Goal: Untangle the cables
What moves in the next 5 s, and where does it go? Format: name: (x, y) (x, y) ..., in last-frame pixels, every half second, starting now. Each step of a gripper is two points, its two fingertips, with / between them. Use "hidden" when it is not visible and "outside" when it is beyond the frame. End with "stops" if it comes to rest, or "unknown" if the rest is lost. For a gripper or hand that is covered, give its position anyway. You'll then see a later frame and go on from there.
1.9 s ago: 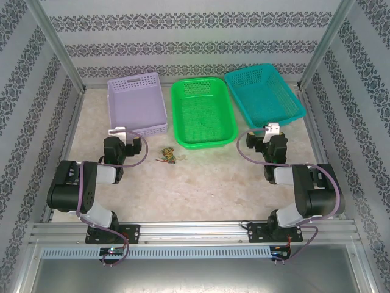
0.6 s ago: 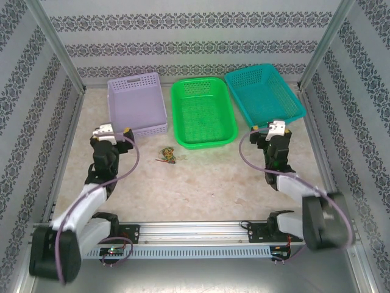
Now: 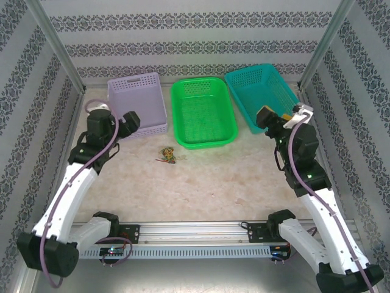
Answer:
tangle of coloured cables: (168, 156) (168, 156) (168, 156) (169, 158) (177, 161) (184, 164) (189, 165) hidden hidden (191, 175) (191, 168)
robot's left gripper: (116, 126)/(134, 117) (151, 156)/(167, 149) (159, 159)/(171, 154) (163, 166)/(163, 166) (182, 171)/(182, 171) (184, 172)/(184, 172) (176, 167)/(184, 163) (150, 170)/(158, 165) (146, 173)/(154, 168) (151, 169)/(162, 160) (180, 161)/(193, 153)
robot's right gripper: (264, 108)/(282, 115) (213, 163)/(228, 164) (211, 165)/(226, 166) (206, 167)/(220, 169) (190, 164)/(200, 169) (196, 166)/(196, 166) (202, 171)/(208, 173) (180, 166)/(192, 161) (181, 167)/(190, 162) (197, 178)/(197, 177) (198, 171)/(199, 171)

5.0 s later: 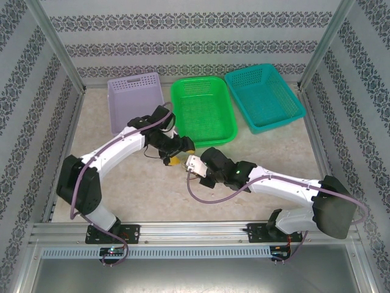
tangle of coloured cables: (191, 168) (193, 166) (191, 165) (189, 163) (186, 160) (185, 160) (188, 162) (191, 162) (192, 164) (193, 165) (191, 156)
robot's left gripper: (180, 161)/(193, 153) (191, 165)/(199, 161) (187, 159)/(189, 158) (192, 153)/(194, 153) (194, 148)/(196, 148) (180, 147)/(182, 144) (182, 144)/(191, 140) (186, 156)/(195, 154) (187, 156)/(199, 151) (190, 158)/(200, 153) (192, 149)/(192, 149)
robot's right gripper: (198, 171)/(199, 171) (198, 167)/(198, 166) (193, 168)/(193, 168) (193, 168)/(203, 151) (193, 161)/(195, 158) (183, 164)/(185, 162) (200, 166)/(201, 163) stops

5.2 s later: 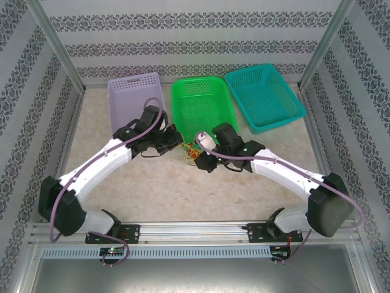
tangle of coloured cables: (191, 152) (188, 151) (188, 150) (189, 149) (190, 147) (191, 145) (189, 149) (178, 153) (174, 150) (173, 152) (171, 154)
robot's left gripper: (182, 141)/(182, 141) (172, 140)/(174, 137) (179, 145)/(191, 137) (180, 150)/(191, 143) (181, 147)/(192, 138) (184, 148)/(194, 138) (188, 140)/(189, 140) (170, 140)/(171, 139) (164, 141)/(164, 140) (166, 144)/(167, 143) (161, 147)/(161, 146)
robot's right gripper: (196, 162)/(197, 160) (187, 161)/(188, 161) (199, 157)/(200, 155) (200, 158)/(200, 156) (199, 156)/(199, 154) (195, 151)/(195, 149) (195, 153)/(195, 151) (180, 154)/(181, 155) (195, 140)/(201, 145) (187, 152)/(192, 154) (203, 148)/(204, 148)

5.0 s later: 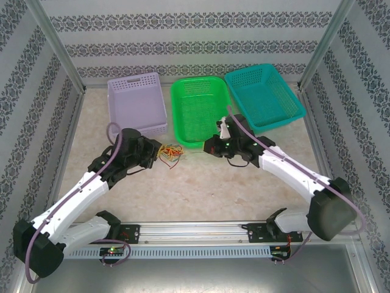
tangle of coloured cables: (171, 154) (188, 160) (204, 166) (221, 173) (221, 173) (221, 172) (222, 168) (214, 161) (208, 154) (206, 149) (199, 151)
robot's left gripper: (161, 147)/(161, 146) (156, 153)/(157, 151) (142, 170)/(143, 168) (159, 167)/(163, 162) (164, 166)/(169, 162) (168, 168)/(173, 164) (194, 167)/(203, 164) (201, 167)/(212, 164) (204, 161)/(208, 159) (200, 152)/(200, 152) (170, 149)/(170, 149)
robot's right gripper: (204, 148)/(204, 148) (213, 151)/(214, 151) (224, 156)/(224, 156) (238, 156)/(250, 160) (222, 177)/(235, 178) (226, 170)/(226, 170) (225, 160)/(225, 161) (213, 152)/(213, 152) (210, 152)/(210, 152) (219, 151)/(219, 152) (234, 161)/(235, 161)

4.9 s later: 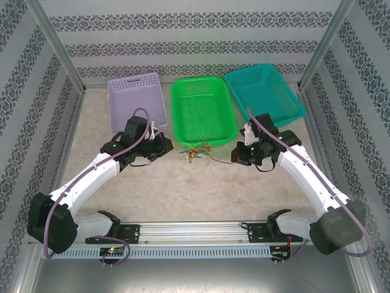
tangle of coloured cables: (199, 151) (196, 154) (193, 158) (191, 168) (193, 173) (194, 173) (198, 171) (207, 167) (214, 163) (211, 165) (204, 170)
robot's left gripper: (174, 147)/(174, 147) (160, 155)/(160, 155) (145, 156)/(145, 156) (157, 172)/(157, 172) (161, 174)/(161, 174) (163, 174)/(163, 174) (159, 166)/(160, 166) (152, 160)/(152, 160) (148, 162)/(148, 162) (145, 168)/(151, 165) (182, 156)/(191, 153)
robot's right gripper: (232, 160)/(233, 160) (235, 161)/(235, 161) (238, 160)/(239, 160) (225, 176)/(229, 176) (214, 170)/(222, 170) (189, 172)/(196, 177) (203, 168)/(203, 168) (221, 163)/(221, 163) (234, 156)/(234, 156) (226, 162)/(226, 162) (214, 159)/(214, 159)

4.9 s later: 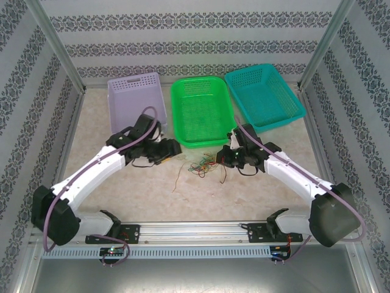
tangle of coloured cables: (204, 167) (201, 181) (203, 184) (204, 185) (202, 186) (201, 188) (197, 181) (195, 168) (196, 161) (197, 157) (198, 152)
robot's left gripper: (171, 157)/(180, 153) (192, 167)/(200, 168) (193, 177)/(201, 179) (197, 179)/(203, 180) (193, 185)/(197, 186) (192, 186)/(195, 187) (189, 182)/(192, 183) (176, 158)/(182, 158) (183, 156)/(191, 152) (190, 152)/(197, 149) (193, 145)/(194, 145)
robot's right gripper: (217, 160)/(217, 160) (212, 170)/(212, 170) (212, 171)/(217, 171) (219, 181)/(224, 182) (209, 188)/(216, 190) (204, 181)/(210, 186) (199, 177)/(202, 180) (200, 165)/(200, 165) (200, 154)/(200, 155) (200, 152)/(200, 152) (202, 148)/(203, 148)

